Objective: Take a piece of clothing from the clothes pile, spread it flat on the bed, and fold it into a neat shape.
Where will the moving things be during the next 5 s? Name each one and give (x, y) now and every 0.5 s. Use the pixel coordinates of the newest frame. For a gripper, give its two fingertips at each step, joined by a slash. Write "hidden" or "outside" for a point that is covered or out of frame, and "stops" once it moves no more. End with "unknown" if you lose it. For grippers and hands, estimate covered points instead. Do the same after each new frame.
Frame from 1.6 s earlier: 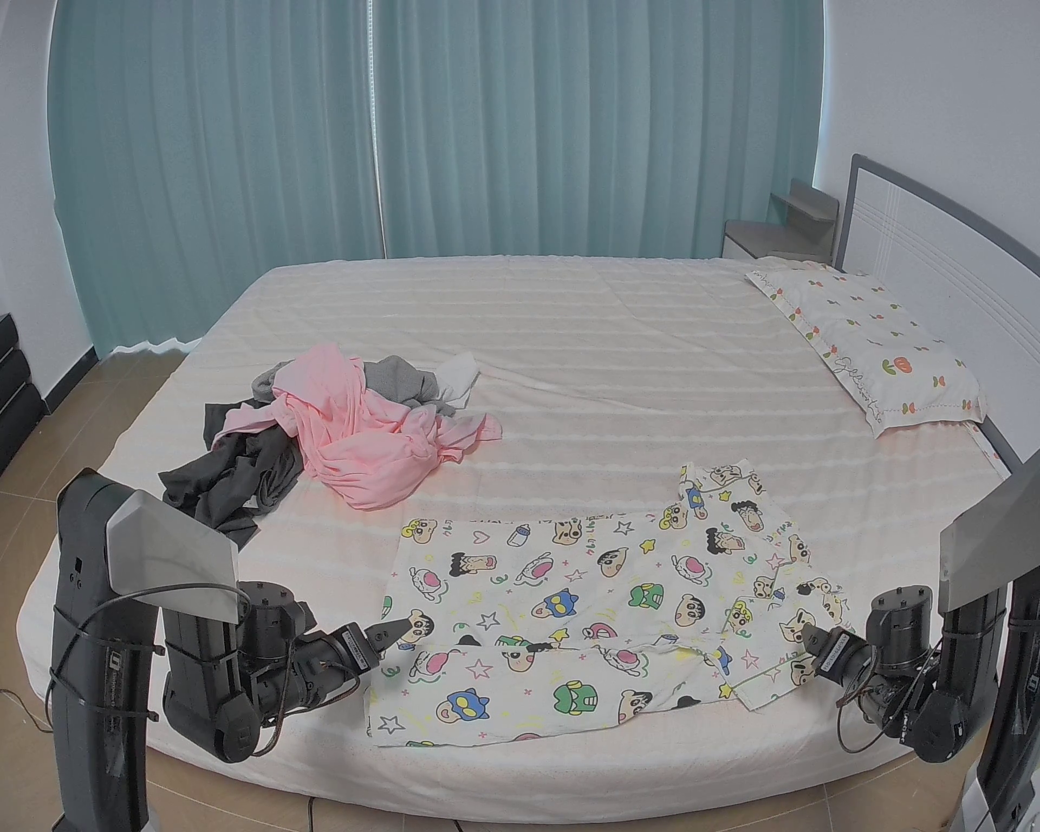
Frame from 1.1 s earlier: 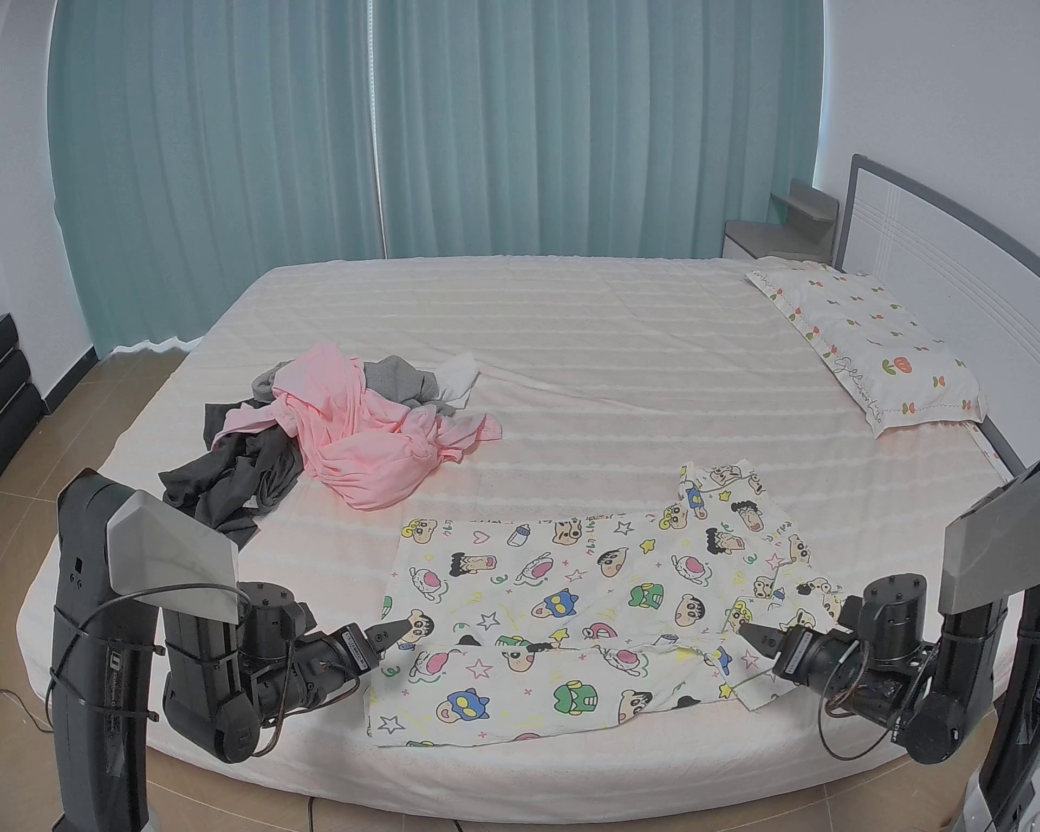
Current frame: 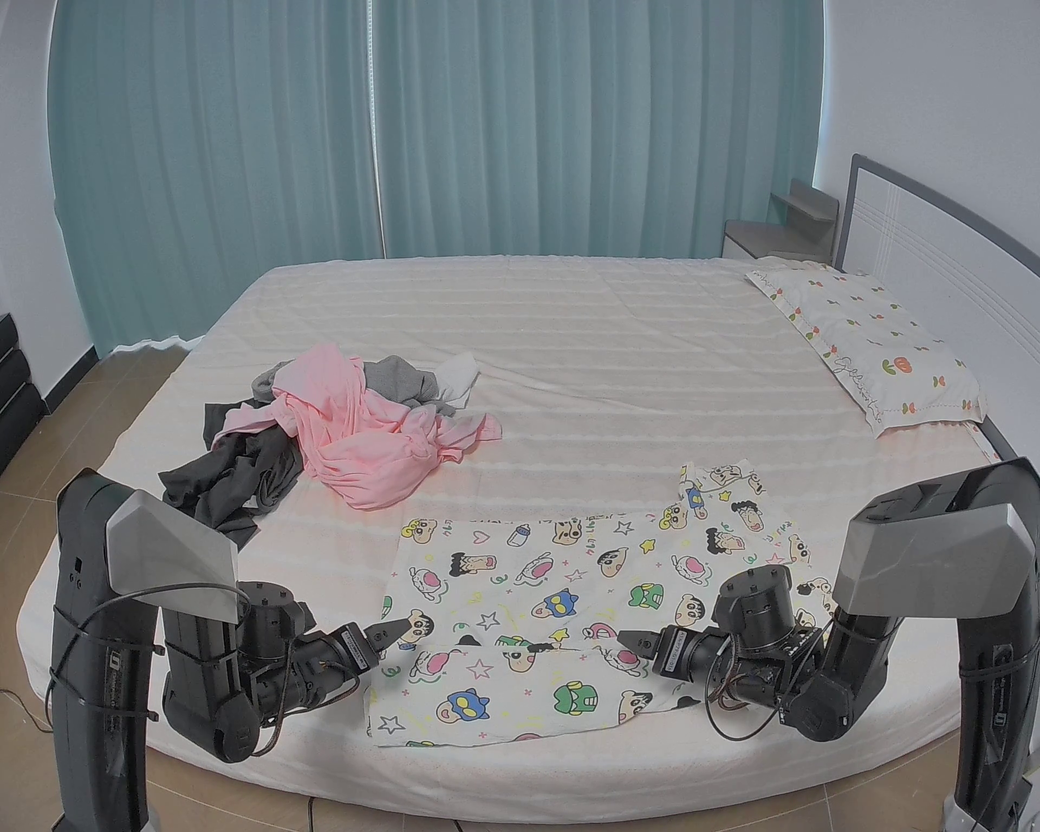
white cartoon-print shirt: (598, 621) (598, 621) (598, 621) (591, 621) (575, 622) (559, 624) (552, 638) (552, 661) stops
robot's left gripper: (356, 651)/(406, 624) (356, 652)/(406, 624) (351, 633)/(389, 590) (351, 628)/(388, 584) (359, 631)/(397, 588) (360, 629)/(399, 587) (355, 631)/(394, 589) (344, 641)/(390, 612) (323, 690)/(375, 694) (319, 706)/(371, 710) (323, 710)/(368, 716)
robot's right gripper: (623, 632)/(685, 649) (622, 597)/(681, 622) (696, 556)/(744, 595) (709, 571)/(753, 609) (752, 549)/(786, 592) (752, 550)/(786, 594) (748, 557)/(783, 600) (748, 559)/(784, 601) (745, 568)/(783, 607) (740, 574)/(779, 613) (740, 576)/(778, 614)

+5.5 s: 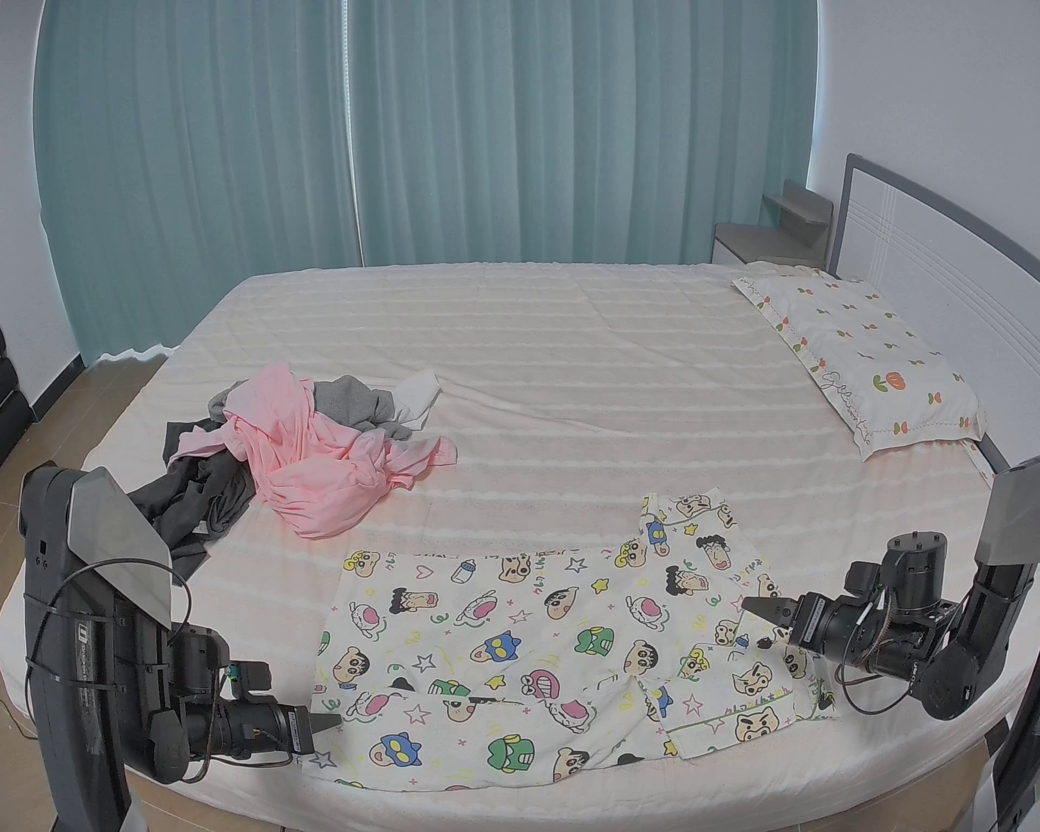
white cartoon-print shirt: (552, 661) (551, 659) (551, 659) (551, 660) (551, 660) (552, 658) (552, 659) (552, 659) (552, 660) (552, 665) (552, 685)
robot's left gripper: (334, 719)/(337, 719) (322, 718)/(324, 718) (319, 730)/(322, 730) (319, 729)/(322, 730) (320, 730)/(322, 730) (320, 731)/(323, 732) (321, 733)/(324, 733) (293, 719)/(351, 732) (285, 672)/(328, 657) (286, 632)/(323, 607) (290, 634)/(328, 610)
robot's right gripper: (751, 602)/(799, 622) (764, 641)/(812, 645) (758, 660)/(805, 660) (757, 665)/(786, 664) (779, 663)/(781, 663) (792, 654)/(794, 654) (781, 654)/(800, 656) (770, 656)/(809, 660) (779, 647)/(819, 650) (782, 641)/(822, 644) (782, 640)/(822, 643)

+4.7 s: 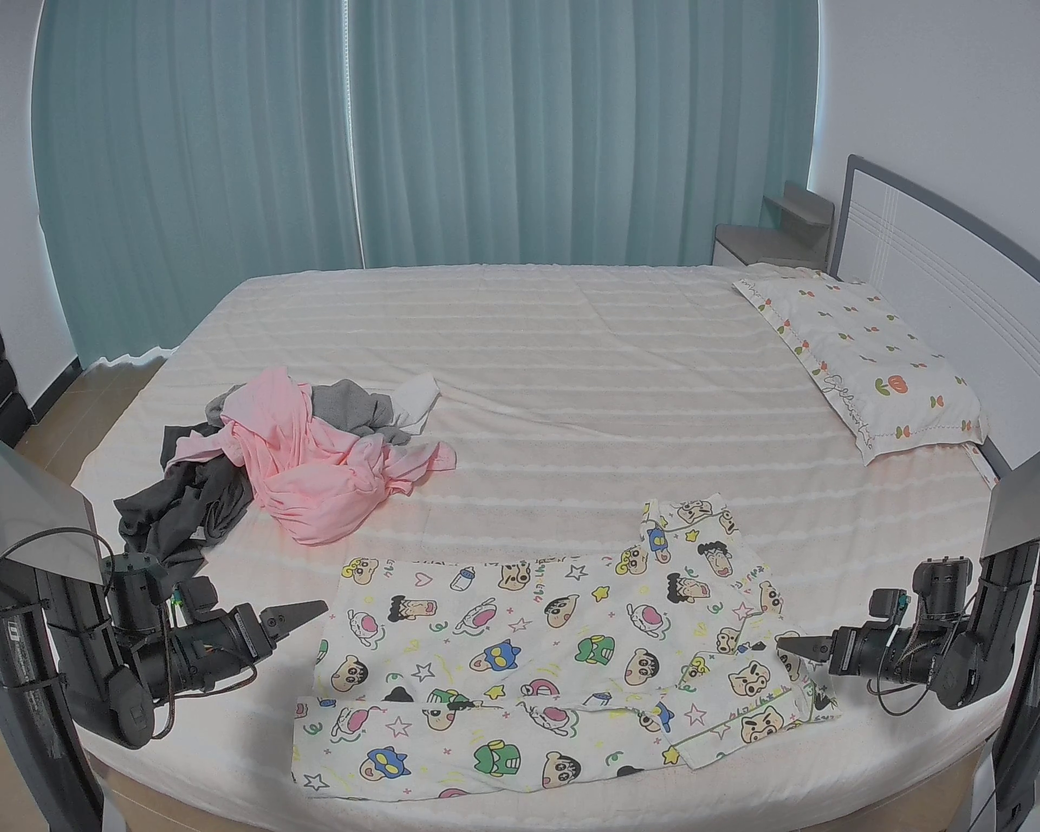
white cartoon-print shirt: (552, 668) (552, 697) stops
robot's left gripper: (286, 631)/(323, 606) (293, 625)/(335, 601) (323, 591)/(371, 564) (339, 594)/(391, 575) (361, 576)/(364, 574) (355, 571)/(358, 570) (339, 561)/(341, 560) (336, 563)/(339, 562) (337, 565)/(339, 563) (337, 564)/(339, 563) (339, 556)/(342, 554)
robot's right gripper: (781, 641)/(822, 644) (781, 640)/(821, 643) (777, 645)/(818, 647) (771, 652)/(812, 653) (773, 626)/(818, 627) (751, 549)/(795, 563) (737, 539)/(778, 558) (718, 538)/(760, 556) (697, 547)/(740, 563) (725, 552)/(726, 553) (735, 536)/(737, 537)

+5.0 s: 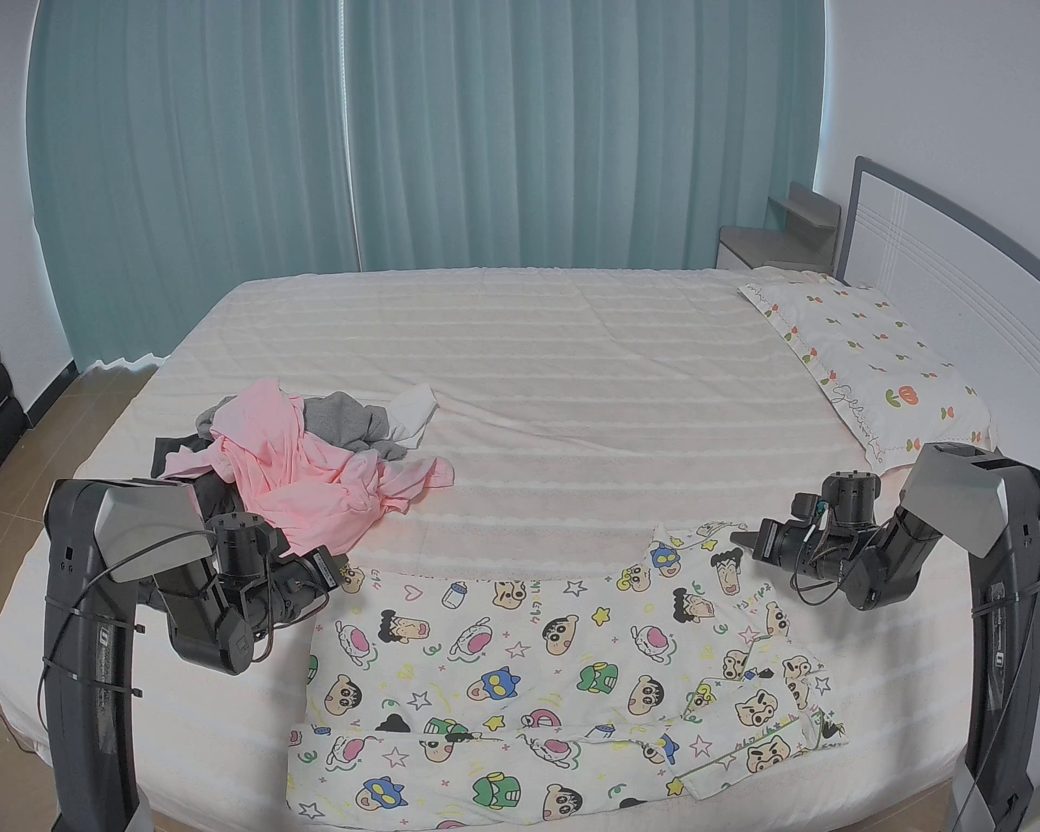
white cartoon-print shirt: (552, 692) (552, 681) (554, 684) (555, 698) (555, 712) (556, 726) stops
robot's left gripper: (339, 556)/(342, 554) (330, 540)/(333, 538) (331, 547)/(334, 546) (315, 575)/(318, 574) (315, 658)/(318, 658) (318, 700)/(322, 700) (288, 711)/(349, 712) (275, 697)/(320, 666) (277, 674)/(309, 626) stops
robot's right gripper: (735, 536)/(737, 537) (748, 521)/(750, 522) (764, 535)/(765, 535) (778, 563)/(780, 563) (785, 631)/(787, 630) (790, 665)/(792, 664) (774, 694)/(815, 670) (802, 674)/(847, 654) (751, 625)/(790, 624) (729, 669)/(769, 672) (731, 664)/(774, 665)

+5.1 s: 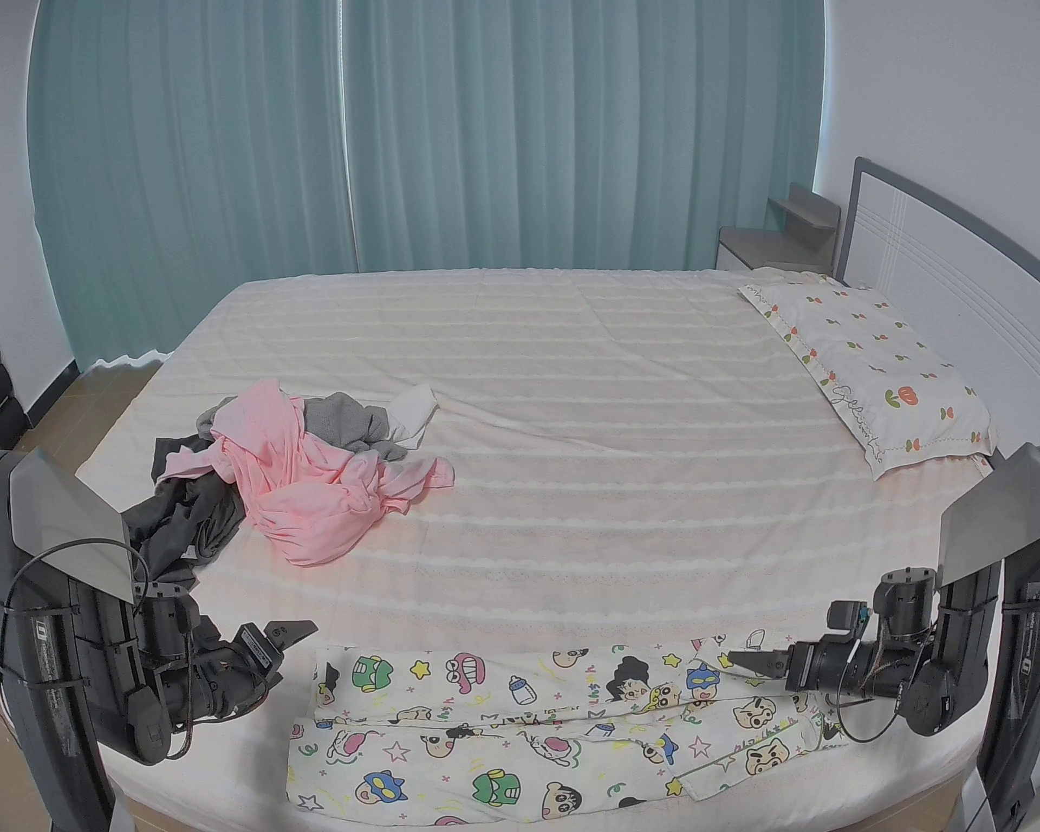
robot's right gripper: (731, 647)/(774, 646) (692, 612)/(738, 608) (669, 631)/(714, 621) (688, 643)/(697, 640) (682, 643)/(684, 642) (671, 629)/(673, 628) (666, 648)/(712, 631) (683, 656)/(692, 653) (679, 642)/(681, 641) (670, 640)/(672, 639) (645, 633)/(693, 614)

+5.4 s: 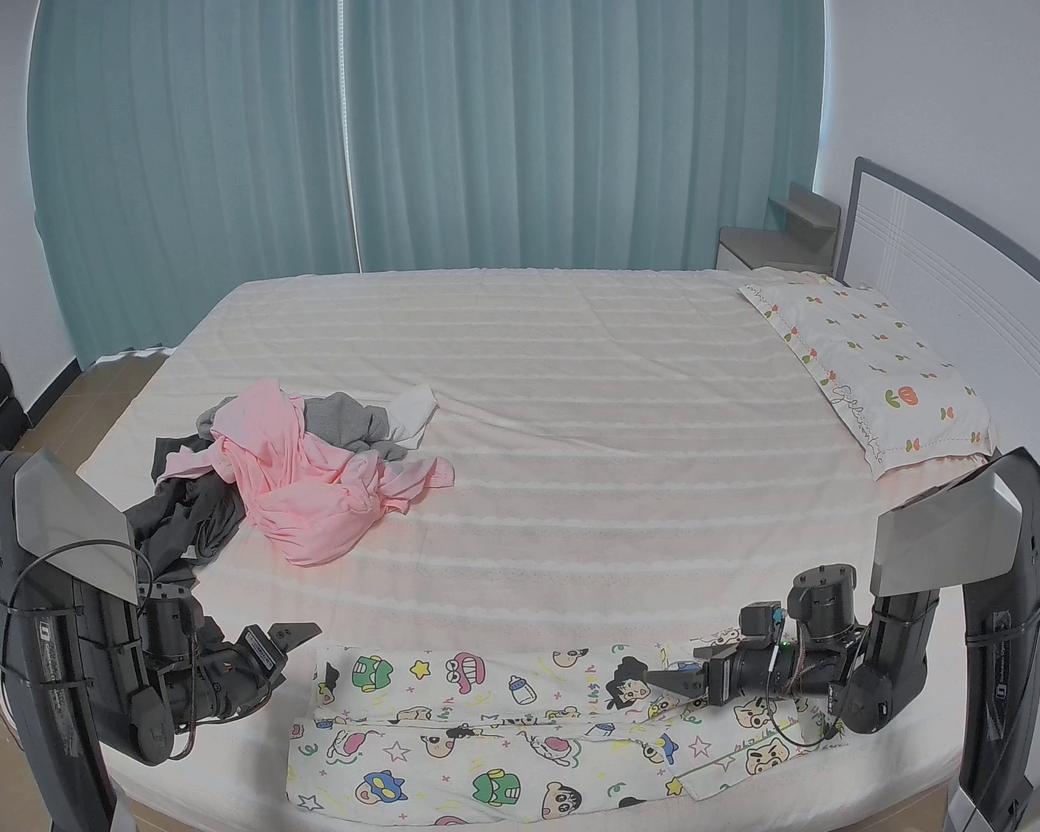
white cartoon-print shirt: (556, 726) (556, 726) (556, 726) (556, 726) (556, 726) (556, 725) (556, 712) (556, 699) stops
robot's left gripper: (282, 676)/(316, 630) (282, 676)/(316, 630) (282, 677)/(316, 630) (283, 679)/(319, 635) (288, 682)/(345, 660) (304, 703)/(364, 687) (299, 704)/(360, 687) (293, 685)/(357, 672) (316, 691)/(382, 684) (350, 690)/(354, 689) (335, 677)/(340, 677)
robot's right gripper: (647, 679)/(695, 657) (643, 695)/(691, 670) (675, 665)/(723, 648) (683, 644)/(731, 627) (774, 628)/(813, 640) (789, 615)/(825, 631) (787, 620)/(824, 636) (784, 622)/(822, 637) stops

